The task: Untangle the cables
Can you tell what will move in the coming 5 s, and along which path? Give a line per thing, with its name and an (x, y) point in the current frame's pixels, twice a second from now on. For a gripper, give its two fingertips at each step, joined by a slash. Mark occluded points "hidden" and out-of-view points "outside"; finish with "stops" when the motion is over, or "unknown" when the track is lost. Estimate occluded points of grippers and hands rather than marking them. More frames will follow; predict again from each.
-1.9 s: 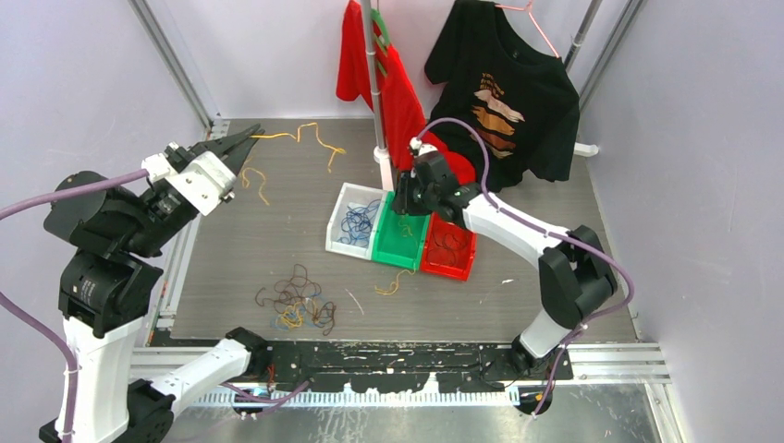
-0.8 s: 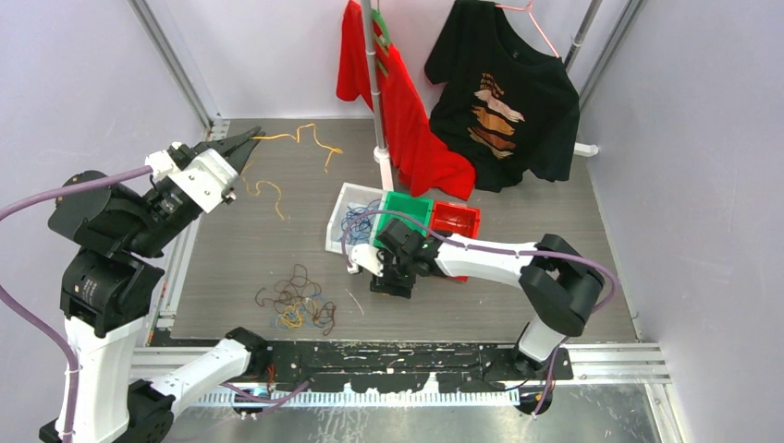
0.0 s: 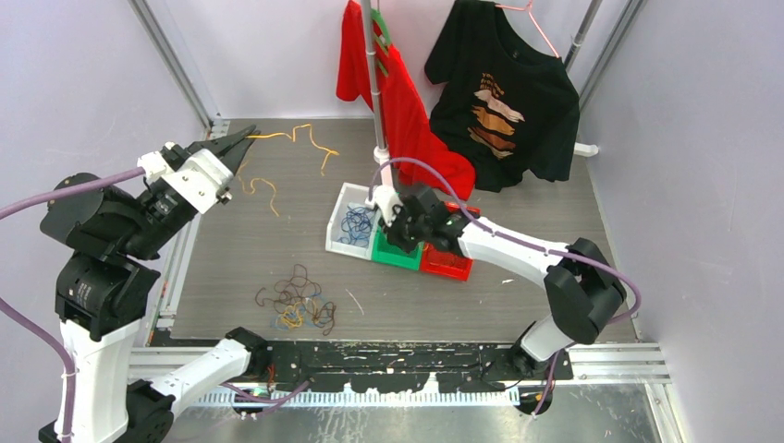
long yellow cable: (285, 160) (285, 162) (287, 164) (330, 166) (392, 162) (416, 183) (408, 209) (408, 214) (408, 219) (405, 224) (404, 225)
robot's left gripper: (261, 125)/(263, 126) (260, 127)/(262, 128) (265, 130)/(266, 132) (319, 129)/(320, 131) (386, 122)/(386, 123) (414, 151)/(414, 151) (389, 195)/(389, 195) (404, 204)/(404, 205) (424, 197)/(425, 198) (399, 219)/(400, 220) (401, 206)/(410, 218)
robot's right gripper: (389, 242)/(389, 242) (385, 226)/(385, 226) (384, 218)/(396, 217) (389, 195)/(404, 194) (453, 185)/(472, 188) (466, 189)/(483, 193) (467, 191)/(482, 194) (470, 192)/(484, 195) stops

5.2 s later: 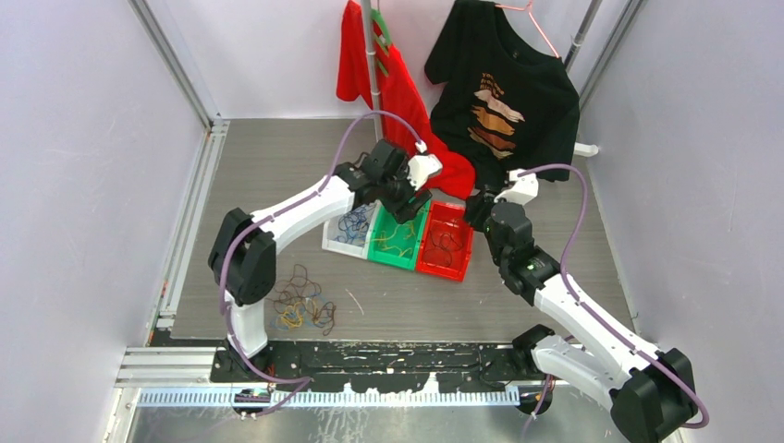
robot's left gripper: (400, 196)/(413, 215) (326, 171)/(348, 188) (252, 189)/(276, 193) (236, 198)/(258, 197) (229, 198)/(252, 197) (225, 196)/(248, 195) (226, 194)/(248, 193) (225, 193)/(248, 191) (226, 192)/(248, 191) (223, 187)/(245, 187) (223, 186)/(245, 186)
robot's right gripper: (469, 198)/(484, 201) (402, 210)/(417, 208) (342, 224)/(360, 211) (355, 246)/(363, 230) (359, 244)/(363, 234) (363, 237)/(363, 237) (393, 213)/(393, 213) (383, 231)/(385, 229) (371, 229)/(395, 211) (403, 188)/(438, 185) (426, 199)/(446, 210)

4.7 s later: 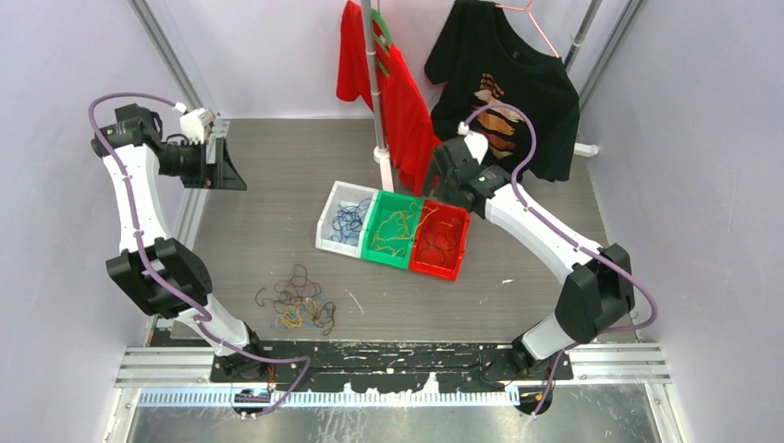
brown cable: (292, 291) (292, 291) (292, 291) (292, 291) (292, 291) (292, 291) (292, 291) (292, 291) (292, 290) (296, 258) (292, 259)
brown cable: (310, 307) (310, 307) (310, 307) (310, 307) (310, 307) (310, 307) (310, 307) (310, 307) (310, 307) (307, 274) (303, 279)
coiled yellow cable: (294, 314) (294, 314) (294, 314) (294, 314) (294, 314) (294, 314) (294, 314) (294, 314) (294, 314) (295, 273) (292, 284)
thin blue cable: (300, 312) (300, 312) (300, 312) (300, 312) (300, 312) (300, 312) (300, 312) (300, 312) (300, 311) (307, 280) (300, 286)
red shirt: (396, 109) (398, 111) (399, 112) (399, 115) (399, 116) (401, 118) (404, 122) stops
robot's left gripper: (223, 187)/(245, 186) (223, 187)/(245, 186) (223, 187)/(245, 187) (228, 201)/(248, 202) (248, 216)/(266, 222) (270, 239)/(284, 254) (274, 265)/(287, 281) (286, 272)/(295, 283) (296, 273)/(298, 276) (293, 235)/(293, 235) (284, 244)/(285, 245)
robot's right gripper: (428, 191)/(456, 199) (423, 200)/(439, 210) (426, 208)/(426, 208) (400, 211)/(400, 211) (402, 216)/(404, 216) (395, 205)/(410, 204) (399, 199)/(426, 197) (400, 220)/(421, 218) (399, 223)/(411, 222) (378, 222)/(399, 219) (323, 239)/(342, 228)

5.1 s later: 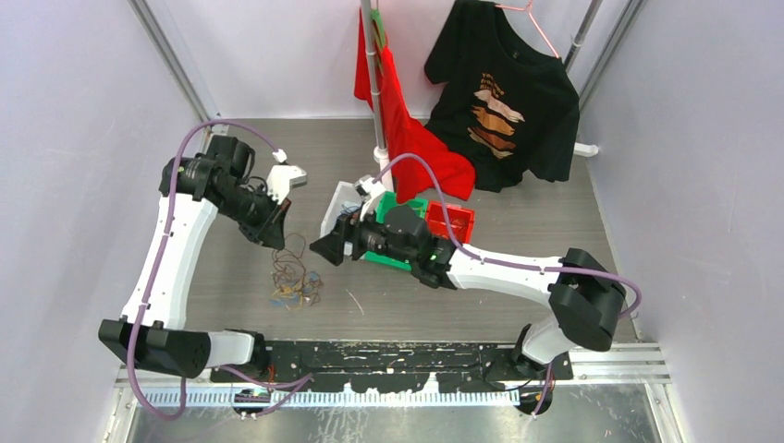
brown cable: (290, 263) (296, 265) (302, 268) (307, 255) (299, 245) (289, 215) (274, 196) (272, 167) (275, 171) (276, 174) (279, 183)
brown cable: (303, 284) (308, 284) (313, 285) (325, 277) (315, 278) (296, 283) (300, 277) (305, 274) stops
coiled yellow cable: (290, 292) (296, 292) (301, 291) (312, 278) (293, 275) (262, 274) stops
thin blue cable: (298, 291) (301, 293) (304, 295) (314, 282) (298, 275) (270, 278) stops
robot's left gripper: (283, 246)/(284, 246) (284, 244)/(284, 245) (289, 239)/(290, 240) (283, 236)/(284, 237) (290, 209)/(291, 210) (279, 169)/(280, 170) (239, 140)/(240, 141) (189, 94)/(191, 95) (207, 101)/(209, 102) (243, 131)/(244, 132) (257, 138)/(258, 139)
robot's right gripper: (312, 245)/(330, 232) (293, 245)/(309, 233) (285, 244)/(301, 234) (303, 233)/(313, 227) (275, 233)/(295, 222) (290, 250)/(310, 238) (300, 261)/(321, 248) (315, 267)/(339, 247) (307, 261)/(330, 233) (286, 229)/(301, 206) (288, 227)/(295, 214)

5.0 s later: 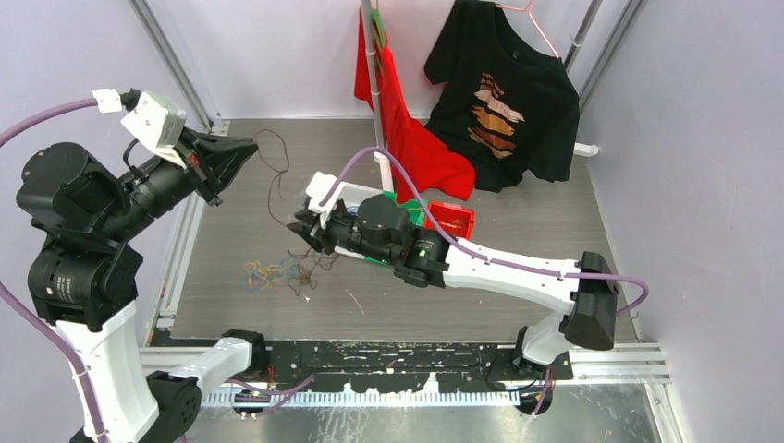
brown cable: (279, 184) (321, 208) (441, 242) stops
brown cable: (307, 269) (310, 270) (310, 270) (310, 270) (310, 270) (310, 270) (310, 270) (310, 270) (310, 270) (311, 266) (313, 254)
robot's left gripper: (257, 138)/(258, 139) (307, 199)/(309, 201) (310, 221)/(319, 241) (295, 223)/(314, 252) (289, 221)/(310, 252) (283, 218)/(305, 251) (278, 215)/(301, 249) (281, 238)/(300, 268) (301, 244)/(311, 258) (307, 254)/(312, 260) (307, 237)/(308, 238)
robot's right gripper: (288, 225)/(293, 216) (339, 196)/(339, 196) (435, 178)/(435, 178) (455, 177)/(455, 177) (454, 186)/(454, 186) (455, 206)/(459, 206) (449, 207)/(462, 207) (438, 196)/(458, 198) (428, 209)/(438, 209) (429, 203)/(436, 203) (413, 196)/(429, 196)

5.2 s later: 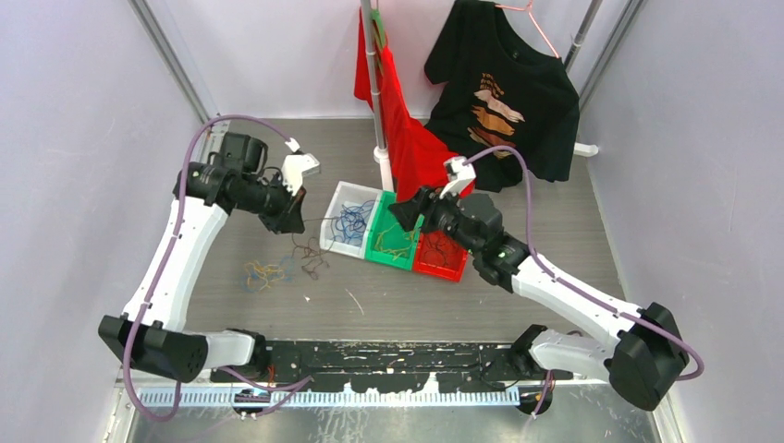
brown cable: (314, 248) (321, 241) (322, 247) (371, 244) (421, 241) (442, 241) stops
robot's left gripper: (303, 228)/(303, 229) (303, 219)/(304, 220) (302, 219)/(303, 220) (283, 236)/(305, 265) (267, 221)/(295, 250) (266, 219)/(295, 248) (258, 215)/(286, 242) (241, 249)/(260, 266) (273, 262)/(282, 276) (276, 265)/(280, 272) (266, 267)/(269, 275)
robot's right gripper: (390, 206)/(410, 202) (344, 239)/(365, 221) (333, 228)/(333, 228) (388, 185)/(388, 185) (455, 190)/(455, 190) (462, 205)/(462, 205) (458, 212)/(475, 213) (439, 201)/(454, 202) (432, 210)/(439, 211) stops

